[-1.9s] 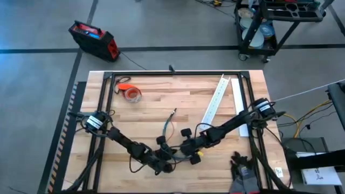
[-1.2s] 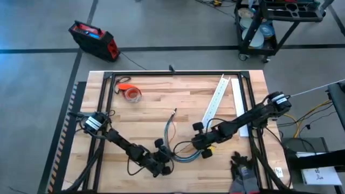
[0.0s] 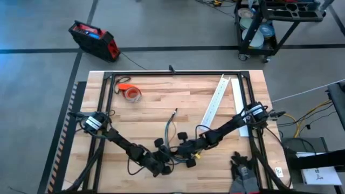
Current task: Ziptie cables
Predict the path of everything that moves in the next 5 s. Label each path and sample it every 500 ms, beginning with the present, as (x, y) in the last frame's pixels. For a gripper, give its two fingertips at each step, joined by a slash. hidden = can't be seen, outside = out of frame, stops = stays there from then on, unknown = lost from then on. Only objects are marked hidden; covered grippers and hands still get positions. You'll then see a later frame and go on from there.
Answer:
multicolored cable bundle: (173, 147) (174, 146) (174, 146) (174, 146) (172, 145) (169, 145) (165, 144) (163, 143) (162, 143) stops
black zip tie: (185, 150) (185, 149) (185, 148) hidden (186, 151) (184, 151) (183, 150) (182, 146) (181, 142) (181, 137) (179, 131)
left gripper: (174, 153)/(175, 155) (173, 152)/(174, 154) (170, 146)/(174, 152) (173, 138)/(178, 137) (164, 134)/(169, 132) (158, 129)/(161, 128) (153, 125)/(155, 124) (149, 123)/(151, 122) (147, 123)/(149, 122) stops
right gripper: (171, 152)/(174, 157) (179, 148)/(181, 154) (183, 145)/(185, 152) (177, 150)/(178, 156) (178, 154)/(180, 160) (178, 152)/(180, 159) (179, 149)/(181, 157) (178, 150)/(180, 157) (177, 153)/(177, 157) (176, 154)/(176, 157) (179, 150)/(177, 153)

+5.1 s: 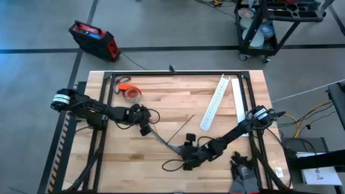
black zip tie: (179, 130) (179, 130) (179, 130) (179, 129) (178, 127) (178, 126) (178, 126) (180, 126) (178, 128) (174, 132) (172, 134)
left gripper: (146, 123)/(148, 122) (145, 120)/(147, 118) (142, 116)/(145, 115) (141, 115)/(144, 114) (142, 114)/(144, 113) (142, 113)/(144, 112) (142, 113)/(144, 112) (143, 114)/(145, 113) (145, 115)/(147, 114) (150, 114)/(155, 117) (158, 131)/(161, 135)
right gripper: (179, 149)/(177, 152) (175, 149)/(174, 151) (174, 149)/(173, 151) (174, 149)/(173, 151) (176, 149)/(175, 151) (178, 149)/(177, 151) (176, 148)/(175, 150) (178, 149)/(177, 151) (178, 147)/(178, 152) (172, 135)/(174, 140) (170, 134)/(172, 137)

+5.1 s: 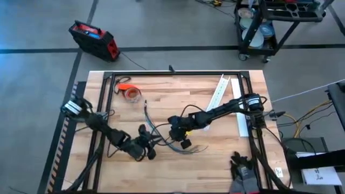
left gripper: (160, 135)/(162, 139) (161, 135)/(164, 140) (163, 134)/(167, 141) (164, 135)/(168, 142) (164, 136)/(168, 141) (165, 136)/(168, 141) (166, 138)/(168, 141) stops

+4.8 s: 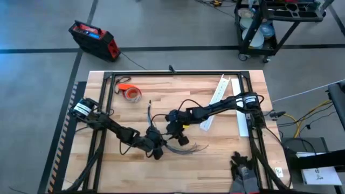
right gripper: (165, 134)/(169, 139) (167, 134)/(171, 139) (168, 135)/(171, 140) (169, 137)/(171, 140) (170, 138)/(172, 140) (171, 139)/(173, 141) (171, 139)/(173, 140) (169, 139)/(171, 141) (166, 140)/(167, 143) stops

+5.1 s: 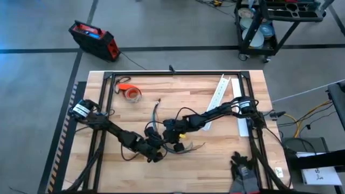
left gripper: (163, 141)/(164, 142) (163, 141)/(164, 142) (163, 141)/(164, 142) (162, 141)/(164, 143) (162, 141)/(164, 143) (162, 141)/(164, 143) (162, 141)/(164, 143) (162, 141)/(164, 143) (163, 141)/(164, 143) (160, 144)/(163, 149) (157, 144)/(160, 150)

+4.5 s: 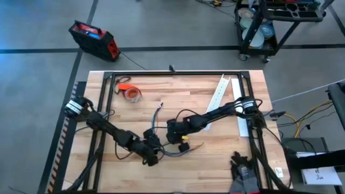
black zip tie: (165, 144) (162, 147) (159, 149) (159, 149) (160, 150) (161, 150) (161, 149) (162, 149) (162, 148) stops
right gripper: (168, 142)/(170, 143) (165, 144)/(167, 146) (163, 147)/(164, 148) (161, 147)/(163, 149) (161, 147)/(162, 149) (161, 147)/(162, 149) (161, 147)/(163, 148) (163, 146)/(164, 148) stops

